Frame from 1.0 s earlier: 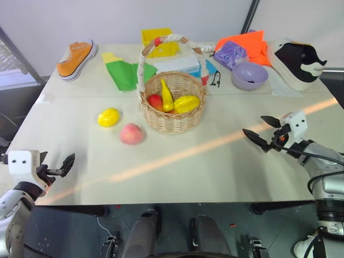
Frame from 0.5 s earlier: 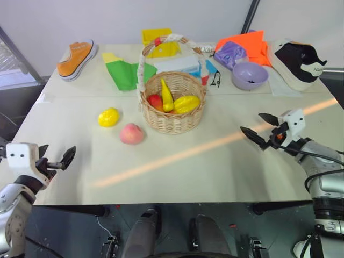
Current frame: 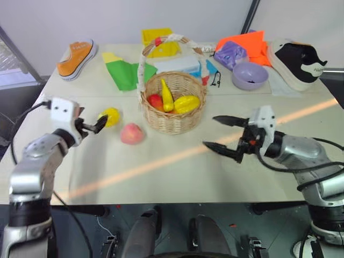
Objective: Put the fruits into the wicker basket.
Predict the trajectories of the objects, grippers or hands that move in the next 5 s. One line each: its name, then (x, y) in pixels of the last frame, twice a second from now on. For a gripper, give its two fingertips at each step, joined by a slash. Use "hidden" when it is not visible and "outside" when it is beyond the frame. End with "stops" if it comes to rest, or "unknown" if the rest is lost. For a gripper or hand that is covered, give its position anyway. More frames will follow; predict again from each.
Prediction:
yellow lemon: (109, 117) (108, 117) (117, 110) (165, 85) (176, 88) (184, 93) (182, 93) (184, 93) (177, 92) (179, 93) hidden
pink peach: (132, 134) (132, 134) (133, 134) (138, 132) (132, 134) (138, 132) (138, 130) (151, 67) (175, 84) (179, 87) (224, 84)
wicker basket: (173, 94) (173, 94) (174, 94) (180, 94) (173, 94) (180, 94) (177, 94) (180, 94) (173, 94) (174, 94) (220, 88)
yellow banana: (167, 96) (167, 96) (168, 96) (173, 96) (167, 96) (173, 96) (171, 96) (173, 96) (167, 96) (168, 96) (210, 90)
red mango: (156, 103) (156, 103) (157, 103) (162, 102) (156, 103) (162, 102) (161, 102) (162, 102) (156, 103) (157, 102) (198, 95)
yellow starfruit: (186, 104) (186, 104) (187, 104) (192, 104) (186, 104) (192, 104) (191, 104) (192, 104) (186, 104) (188, 104) (230, 102)
left gripper: (107, 115)/(84, 108) (117, 117)/(100, 109) (125, 114)/(110, 104) (174, 94)/(157, 80) (171, 99)/(154, 81) (138, 131)/(123, 114) (143, 136)/(129, 124) (159, 77)/(142, 62) (176, 91)/(159, 75) (148, 110)/(130, 92) (162, 114)/(144, 95)
right gripper: (203, 142)/(212, 118) (180, 167)/(185, 137) (181, 160)/(188, 131) (192, 138)/(204, 113) (195, 140)/(208, 117) (193, 137)/(206, 112) (192, 137)/(205, 113) (192, 137)/(205, 112) (196, 125)/(212, 103) (192, 83)/(211, 74) (244, 88)/(256, 77)

